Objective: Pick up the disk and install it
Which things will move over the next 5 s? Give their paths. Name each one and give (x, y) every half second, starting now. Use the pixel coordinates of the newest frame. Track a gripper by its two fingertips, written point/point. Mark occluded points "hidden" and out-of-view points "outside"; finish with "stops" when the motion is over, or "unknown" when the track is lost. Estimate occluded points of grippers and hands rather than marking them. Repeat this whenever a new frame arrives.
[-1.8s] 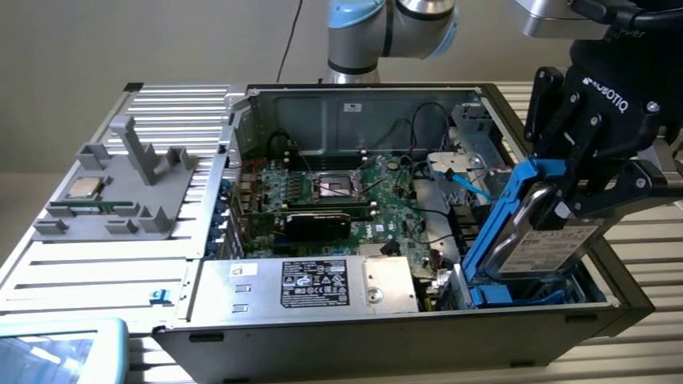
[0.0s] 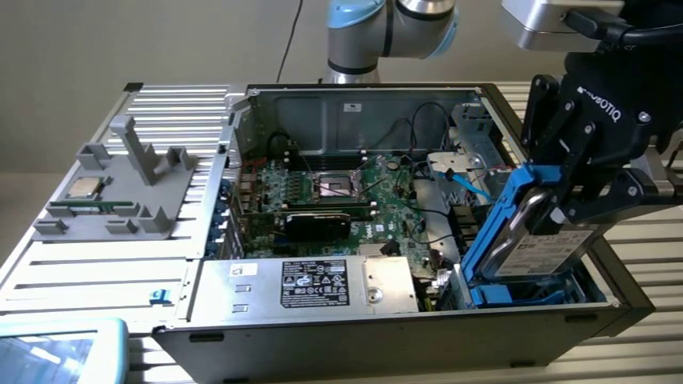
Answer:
hard disk in blue caddy: (542, 225) (540, 227) (539, 229) (537, 231) (535, 233) (534, 235) (532, 237) (531, 238) (525, 247) (517, 262) (508, 276)
gripper: (528, 202)/(543, 227) (527, 204)/(541, 229) (526, 206)/(540, 231) (524, 208)/(538, 233) (522, 211)/(536, 235) (520, 213)/(534, 238) (519, 216)/(532, 241) stops

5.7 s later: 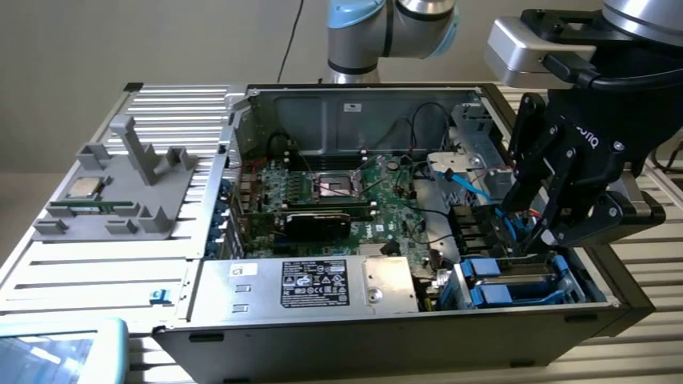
gripper: (515, 209)/(535, 247) (515, 209)/(535, 247) (515, 209)/(535, 247) (516, 208)/(537, 245) (517, 204)/(537, 241) (518, 199)/(537, 234) (519, 193)/(539, 229) (524, 188)/(546, 228) (535, 187)/(559, 227) (547, 187)/(572, 225) (549, 190)/(573, 228)

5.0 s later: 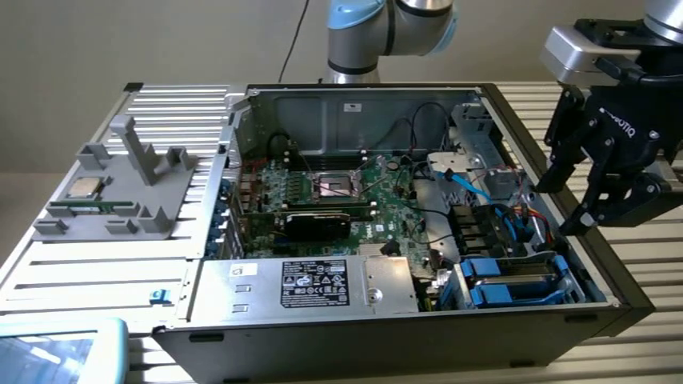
gripper: (549, 190)/(573, 228) (544, 193)/(565, 230) (541, 195)/(560, 232) (537, 197)/(553, 234) (530, 199)/(544, 235) (524, 199)/(536, 236) (522, 198)/(532, 234) (520, 198)/(530, 234) stops

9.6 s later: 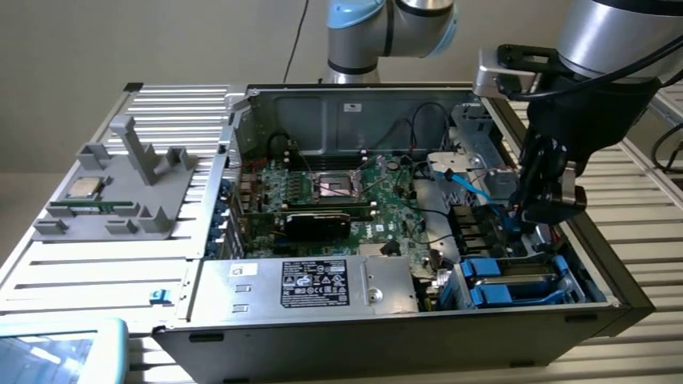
gripper: (520, 208)/(522, 226) (517, 211)/(519, 229) (517, 213)/(519, 230) (518, 214)/(519, 231) (518, 216)/(519, 233) (518, 216)/(519, 234) (520, 207)/(522, 237) (528, 197)/(530, 227) (537, 186)/(541, 217) (543, 181)/(547, 212) (543, 181)/(547, 212)

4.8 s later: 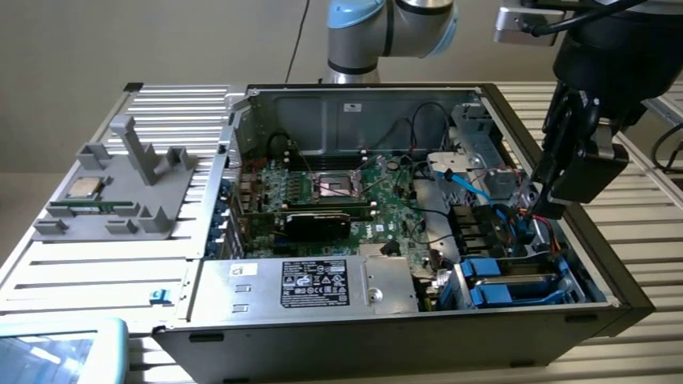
gripper: (543, 181)/(547, 212) (543, 181)/(547, 212) (543, 181)/(547, 212) (546, 185)/(550, 217) (555, 199)/(561, 234) (565, 215)/(572, 252) (571, 224)/(578, 264) (569, 223)/(580, 263) (566, 221)/(582, 262) (562, 217)/(581, 259) (559, 217)/(582, 259)

